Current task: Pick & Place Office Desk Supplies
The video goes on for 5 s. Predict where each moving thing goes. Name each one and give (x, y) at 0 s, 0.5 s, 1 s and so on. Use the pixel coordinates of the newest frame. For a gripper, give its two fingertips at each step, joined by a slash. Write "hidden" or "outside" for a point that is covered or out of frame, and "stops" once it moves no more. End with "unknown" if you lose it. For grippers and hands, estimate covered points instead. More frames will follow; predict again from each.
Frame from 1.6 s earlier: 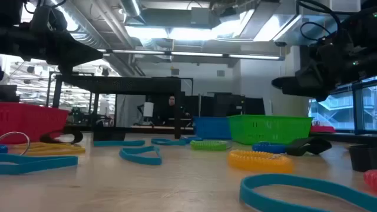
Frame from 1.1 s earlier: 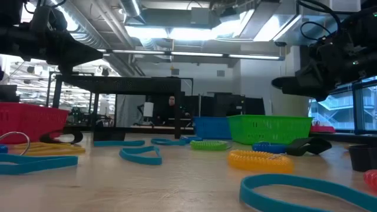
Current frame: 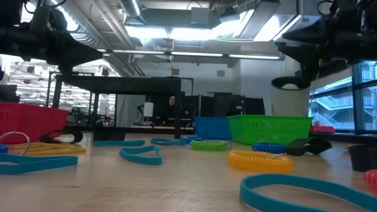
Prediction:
blue coil wristband: (191, 140) (191, 140) (191, 140) (191, 140) (191, 140) (191, 140) (191, 140) (191, 140) (191, 140) (191, 140) (213, 103)
robot's left gripper: (102, 57)/(102, 57) (102, 57)/(102, 57) (103, 35)/(103, 35) (103, 29)/(103, 29) (99, 3)/outside (133, 8)/outside (182, 60)/(182, 56) (198, 126)/(199, 130) (188, 143)/(190, 146) (188, 145)/(188, 146) (211, 111)/(211, 111)
robot's right gripper: (282, 36)/(278, 48) (287, 18)/(282, 31) (287, 18)/(281, 31) (284, 24)/(280, 36) stops

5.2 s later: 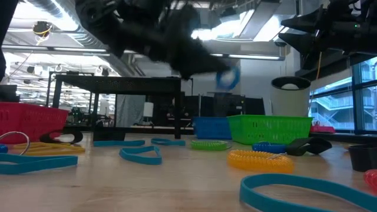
blue coil wristband: (227, 78) (224, 74) (221, 70) (215, 74) (216, 84) (220, 102) hidden hidden hidden hidden hidden
robot's left gripper: (230, 69)/(230, 68) outside (226, 12)/(227, 11) (218, 68)/(219, 68) (220, 80)/(221, 80) (223, 96)/(224, 96) (222, 97)/(225, 97) (234, 83)/(238, 82) (274, 49)/(278, 48) (170, 87)/(170, 87) (117, 119)/(118, 121)
robot's right gripper: (281, 24)/(278, 36) (279, 30)/(278, 42) (279, 29)/(278, 41) (279, 31)/(279, 43) stops

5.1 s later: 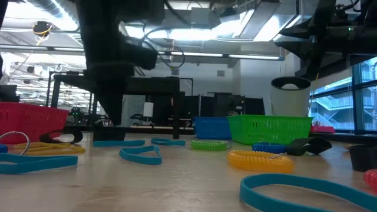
black strap loop: (110, 135) (109, 135) (109, 135) (184, 93) (187, 20) (192, 41) (93, 60) (45, 73) (24, 85) hidden hidden
robot's left gripper: (115, 122)/(117, 124) (110, 137)/(112, 140) (112, 143)/(113, 144) (178, 111)/(179, 111) outside (223, 36)/(224, 35) (94, 59)/(94, 59) (42, 77)/(43, 77) (19, 90)/(20, 90) (4, 109)/(5, 110) (5, 112)/(7, 113)

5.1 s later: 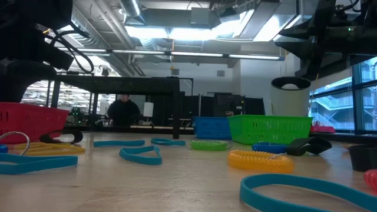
black strap loop: (61, 137) (61, 137) (61, 137) (61, 137) (61, 137) (61, 137) (61, 137) (61, 137) (136, 111) (209, 20) (153, 11)
robot's left gripper: (5, 112)/(7, 113) (23, 94)/(27, 96) (113, 67)/(117, 64) (92, 113)/(95, 115) (75, 121)/(78, 125) (72, 121)/(75, 125) (62, 137)/(63, 144) (63, 141)/(63, 143) (137, 115)/(137, 115) (217, 23)/(217, 23) outside
robot's right gripper: (279, 34)/(279, 45) (279, 34)/(279, 45) (279, 34)/(279, 45) (279, 34)/(279, 45) (278, 34)/(279, 45) (278, 34)/(279, 45) (278, 34)/(279, 45) (278, 34)/(279, 45) (277, 38)/(278, 48) (277, 41)/(277, 51) (276, 41)/(277, 51)

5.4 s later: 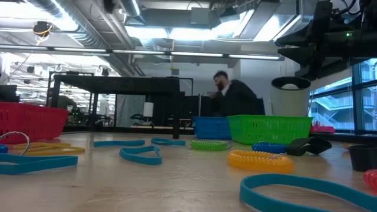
black strap loop: (109, 4) (78, 39) (46, 74) (21, 102) hidden hidden hidden hidden hidden hidden hidden
teal rubber band: (119, 143) (119, 143) (119, 143) (119, 143) (119, 143) (119, 143) (119, 143) (119, 143) (123, 143) (152, 124) (210, 50)
robot's left gripper: outside (75, 53)/(75, 53) (27, 97)/(27, 97) (15, 103)/(18, 104) (41, 89)/(45, 88) (129, 78)/(133, 74) (135, 133)/(139, 133) (131, 149)/(135, 152) (133, 150)/(135, 151) (163, 129)/(163, 129) (228, 15)/(228, 14)

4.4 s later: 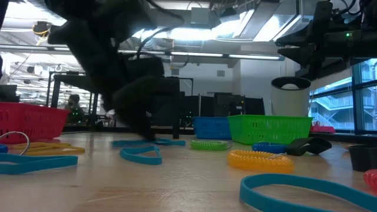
teal rubber band: (137, 143) (213, 51) (197, 46) (169, 46) (89, 72) (25, 92) hidden hidden hidden hidden hidden
robot's left gripper: (153, 140)/(153, 140) (223, 41)/(223, 41) outside (180, 28)/(180, 28) (106, 61)/(106, 61) (29, 103)/(30, 103) (22, 111)/(22, 111) (10, 112)/(15, 113) (26, 94)/(32, 95) (95, 71)/(99, 69) (155, 70)/(159, 65)

